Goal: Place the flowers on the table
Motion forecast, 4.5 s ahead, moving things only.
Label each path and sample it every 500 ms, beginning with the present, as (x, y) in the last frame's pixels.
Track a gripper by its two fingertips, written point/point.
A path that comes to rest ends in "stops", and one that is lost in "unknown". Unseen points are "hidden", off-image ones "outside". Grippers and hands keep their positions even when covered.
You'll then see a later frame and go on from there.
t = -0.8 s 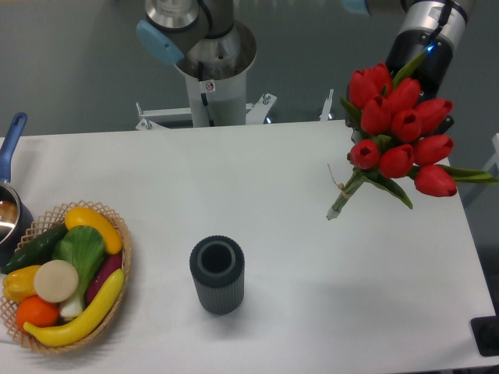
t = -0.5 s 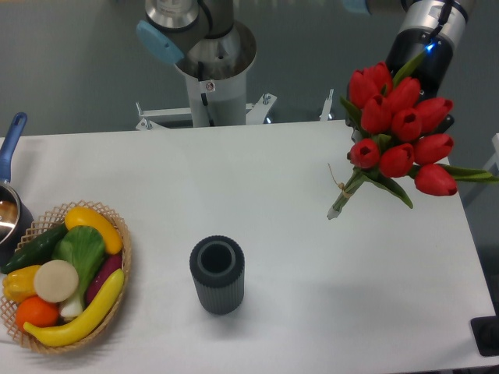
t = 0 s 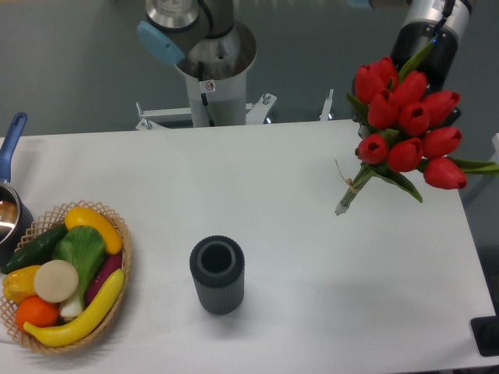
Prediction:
red tulip bouquet: (408, 130) (416, 138) (395, 168) (374, 197) (355, 229) (349, 257) (340, 273) (335, 275) stops
gripper: (395, 169)/(362, 156) (409, 169)/(376, 161) (397, 188)/(366, 183) (388, 197)/(360, 191) (374, 222)/(350, 214) (370, 249)/(349, 239) (361, 261)/(341, 250) (374, 268)/(335, 248) (410, 252)/(363, 233) (433, 189)/(391, 164)

